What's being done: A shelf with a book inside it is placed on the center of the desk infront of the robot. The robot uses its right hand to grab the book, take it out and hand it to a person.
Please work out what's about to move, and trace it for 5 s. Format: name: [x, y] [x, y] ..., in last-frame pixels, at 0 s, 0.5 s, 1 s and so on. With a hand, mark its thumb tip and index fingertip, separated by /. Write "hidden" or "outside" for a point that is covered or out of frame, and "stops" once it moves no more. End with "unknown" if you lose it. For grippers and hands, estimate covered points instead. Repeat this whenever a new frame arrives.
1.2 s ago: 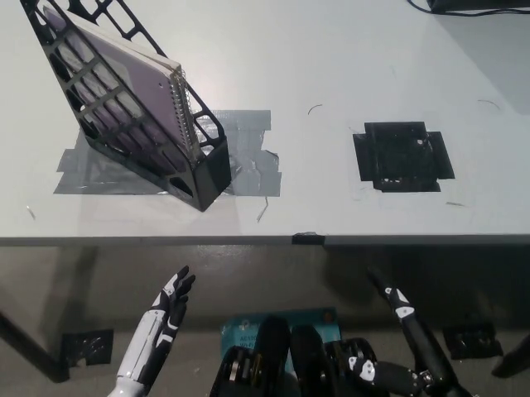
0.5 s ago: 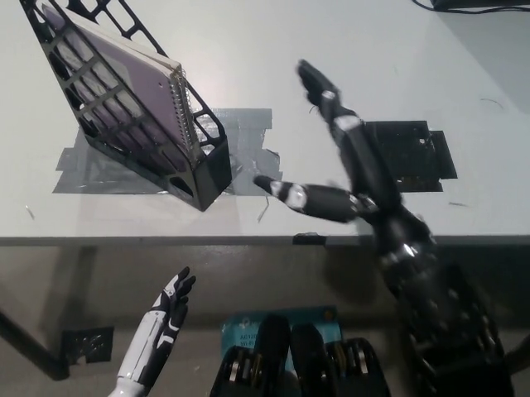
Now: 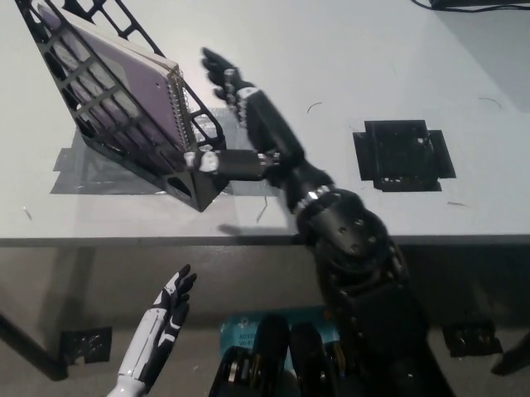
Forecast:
purple spiral notebook: [129, 98] [129, 98] [129, 98] [129, 98] [129, 98] [129, 98] [134, 90] [141, 84] [142, 71] [155, 52] [233, 30]
left robot hand: [185, 296]/[189, 265] [188, 297]/[192, 258] [193, 292]/[195, 251] [196, 289]/[197, 248] [200, 288]/[199, 246] [200, 280]/[201, 238] [205, 279]/[204, 236] [205, 270]/[205, 227] [204, 264]/[208, 222] stops
right robot hand: [176, 160]/[203, 49] [141, 127]/[172, 29] [134, 101]/[168, 15] [133, 108]/[164, 27] [129, 128]/[156, 48] [137, 135]/[166, 68] [154, 103]/[184, 70] [162, 92]/[195, 58] [166, 50]/[201, 30] [177, 0]/[207, 0] [271, 0]/[299, 0]

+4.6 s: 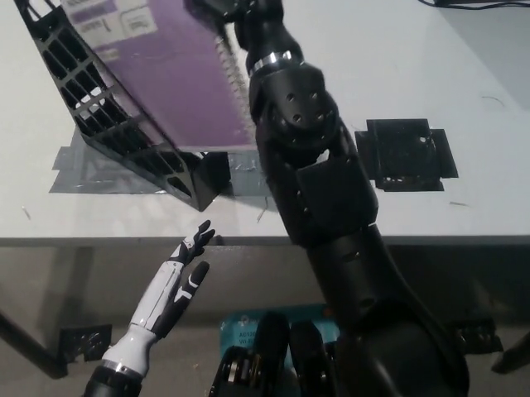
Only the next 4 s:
purple spiral notebook: [164, 51] [250, 24] [332, 17] [372, 41] [345, 76] [330, 0] hidden hidden hidden
left robot hand: [206, 262]/[209, 221] [206, 262]/[209, 221] [205, 266]/[208, 225] [201, 272]/[205, 232] [197, 271]/[201, 231] [197, 271]/[201, 231] [197, 269]/[201, 228] [196, 267]/[199, 227] [196, 277]/[199, 238]
right robot hand: [185, 0]/[212, 0] [292, 0]/[320, 0] [401, 0]/[413, 0] [470, 0]/[453, 1] [448, 32]/[431, 40] [417, 52]/[402, 62] [474, 9]/[454, 10] [488, 99]/[470, 71] [391, 287]/[422, 212]

